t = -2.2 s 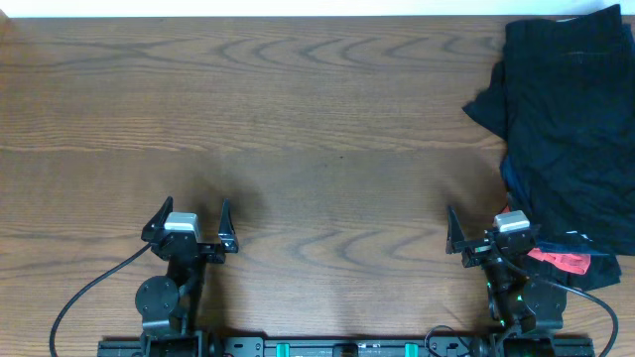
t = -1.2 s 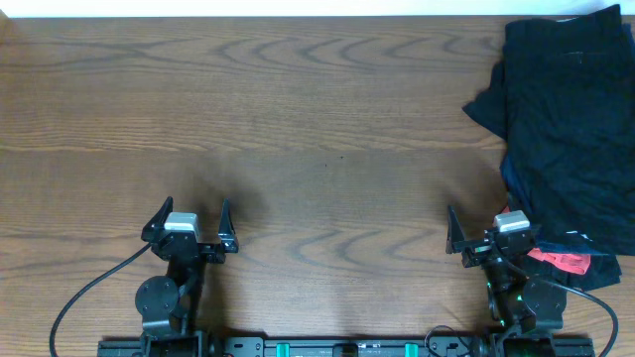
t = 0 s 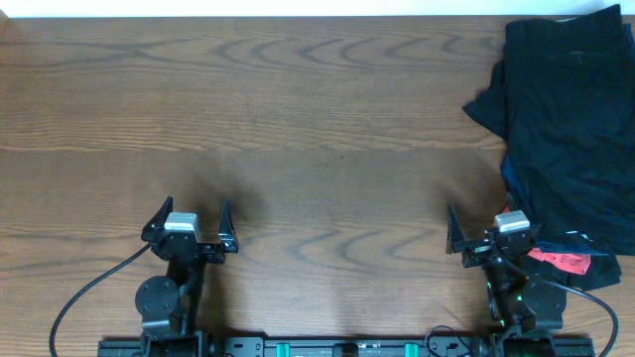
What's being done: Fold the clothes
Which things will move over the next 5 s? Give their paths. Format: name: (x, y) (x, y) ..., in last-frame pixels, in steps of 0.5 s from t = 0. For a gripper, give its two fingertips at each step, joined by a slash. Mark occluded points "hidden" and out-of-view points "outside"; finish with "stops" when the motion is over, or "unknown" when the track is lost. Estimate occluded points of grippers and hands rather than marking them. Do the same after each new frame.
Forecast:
robot's left gripper: (175, 201)/(231, 206) (175, 201)/(231, 206) (175, 201)/(231, 206) (175, 201)/(231, 205) (175, 201)/(231, 205) (176, 202)/(230, 204) (177, 202)/(230, 203) (176, 192)/(229, 191) (192, 113)/(245, 112) (238, 74)/(285, 72) (241, 95)/(286, 90)
robot's right gripper: (450, 206)/(504, 194) (450, 206)/(504, 194) (450, 206)/(504, 194) (450, 206)/(504, 194) (456, 197)/(515, 184) (457, 192)/(516, 179) (448, 177)/(503, 162) (434, 131)/(485, 106) (430, 95)/(478, 72) (448, 43)/(499, 25) (498, 22)/(546, 13)

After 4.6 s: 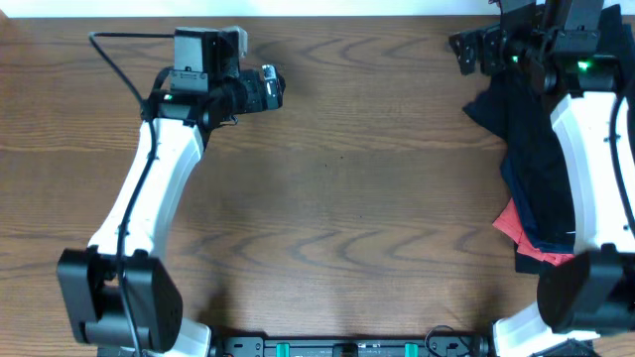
black shorts: (573, 132) (573, 132) (573, 132) (573, 132) (571, 127) (529, 119) (414, 142) (361, 167) stops
robot's left gripper: (241, 83)/(287, 80) (238, 96)/(283, 91) (237, 102)/(281, 97) (237, 103)/(281, 98) (235, 104)/(274, 99) (185, 100)/(226, 89) (157, 111)/(197, 96) (159, 115)/(201, 110) (189, 91)/(231, 101) (222, 95)/(256, 115) (229, 102)/(255, 119)
robot's right gripper: (453, 37)/(504, 18) (501, 34)/(546, 27) (506, 60)/(543, 53) (519, 78)/(534, 75) (542, 57)/(542, 57) (480, 33)/(480, 33) (334, 76)/(334, 76) (287, 108)/(287, 108) (285, 122)/(285, 122) (290, 121)/(290, 121) (301, 111)/(301, 111)

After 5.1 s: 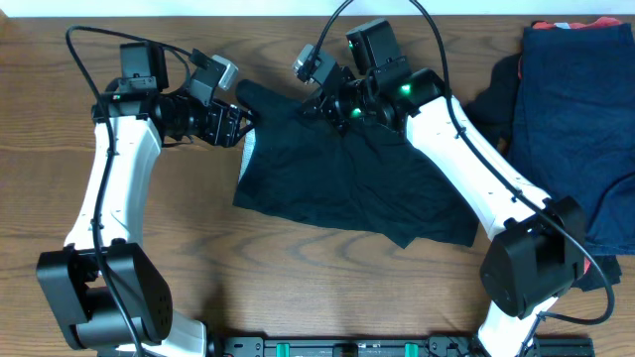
black shorts: (361, 169) (361, 168) (361, 167) (356, 162) (351, 158) (348, 155) (329, 143) (310, 131) (305, 122) (325, 151) (320, 145)
robot's left gripper: (230, 104)/(257, 119) (243, 84)/(270, 98) (261, 76)/(262, 76) (252, 50)/(253, 50) (246, 49)/(247, 49) (246, 53)/(247, 53) (246, 56)/(247, 56) (225, 29)/(226, 29) (196, 42)/(198, 43) (174, 108)/(176, 109) (184, 49)/(186, 49)
robot's right gripper: (300, 111)/(300, 111) (298, 113)/(298, 113) (297, 116)/(300, 112) (354, 158)/(372, 142) (365, 213)/(382, 199) (371, 227)/(384, 216) (387, 175)/(387, 175) (428, 81)/(428, 81) (509, 67)/(509, 67) (597, 101)/(597, 101) (484, 30)/(484, 30)

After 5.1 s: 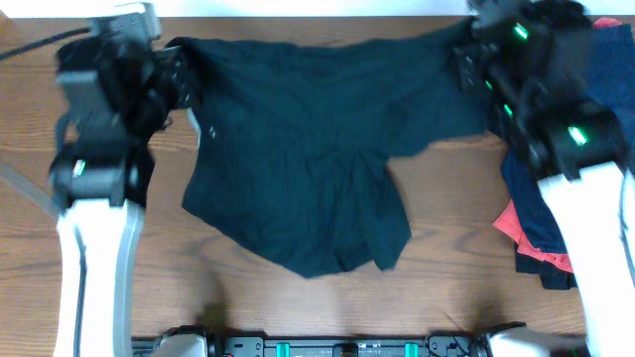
black shorts: (317, 137) (306, 130) (308, 137) (308, 134) (308, 133) (308, 132) (316, 122) stops
robot's left gripper: (192, 43)/(193, 43) (214, 42)/(215, 41) (191, 31)/(236, 26) (186, 64)/(235, 57) (189, 109)/(238, 101) (191, 117)/(240, 109) (191, 117)/(240, 110) (194, 162)/(242, 155) (189, 175)/(236, 169) (179, 192)/(224, 174) (178, 206)/(220, 184)
robot's right gripper: (470, 22)/(470, 22) (434, 24)/(435, 24) (411, 33)/(448, 23) (406, 90)/(446, 77) (373, 182)/(395, 172) (387, 155)/(387, 155) (387, 119)/(424, 108) (378, 184)/(410, 176) (383, 209)/(409, 204) (386, 192)/(413, 190) (386, 185)/(413, 183)

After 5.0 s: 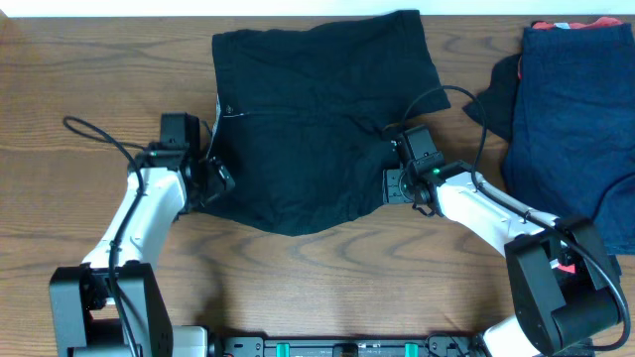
black shorts: (315, 122) (315, 122) (315, 122) (319, 120) (327, 116) (327, 138) (330, 133) (323, 121) (317, 118) (315, 114) (314, 111)
robot's left gripper: (178, 206)/(220, 184) (190, 215)/(217, 195) (196, 211)/(213, 197) (209, 197)/(210, 197) (211, 183)/(212, 182) (204, 203)/(205, 202) (200, 194)/(201, 194) (191, 150)/(192, 149) (185, 111)/(186, 110) (162, 123)/(195, 94) (178, 121)/(220, 100)
robot's right gripper: (386, 185)/(413, 183) (390, 181)/(411, 180) (390, 189)/(412, 188) (406, 192)/(406, 192) (459, 178)/(459, 178) (473, 191)/(473, 191) (468, 101)/(468, 101) (419, 50)/(419, 50) (403, 48)/(403, 48) (383, 22)/(424, 9) (391, 38)/(433, 20)

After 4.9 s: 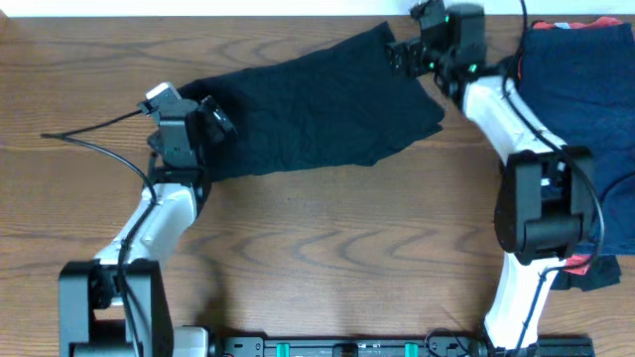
black shorts: (314, 111) (314, 111) (314, 111) (318, 116) (317, 126) (319, 127) (321, 127) (325, 126) (290, 132) (281, 131) (301, 131)
robot's left gripper: (169, 122)/(210, 99) (200, 118)/(245, 107) (207, 137)/(252, 130) (197, 140)/(242, 131) (177, 144)/(221, 135) (180, 142)/(218, 133) (192, 150)/(229, 143) (210, 153)/(211, 153) (174, 138)/(175, 138) (167, 127)/(168, 127) (221, 104)/(222, 104)
robot's right gripper: (388, 47)/(428, 32) (407, 40)/(449, 20) (397, 87)/(415, 79) (404, 111)/(414, 111) (402, 139)/(418, 138) (402, 128)/(422, 126) (402, 125)/(422, 123) (403, 111)/(415, 110) (389, 90)/(389, 90) (360, 116)/(360, 116) (359, 131)/(359, 131)

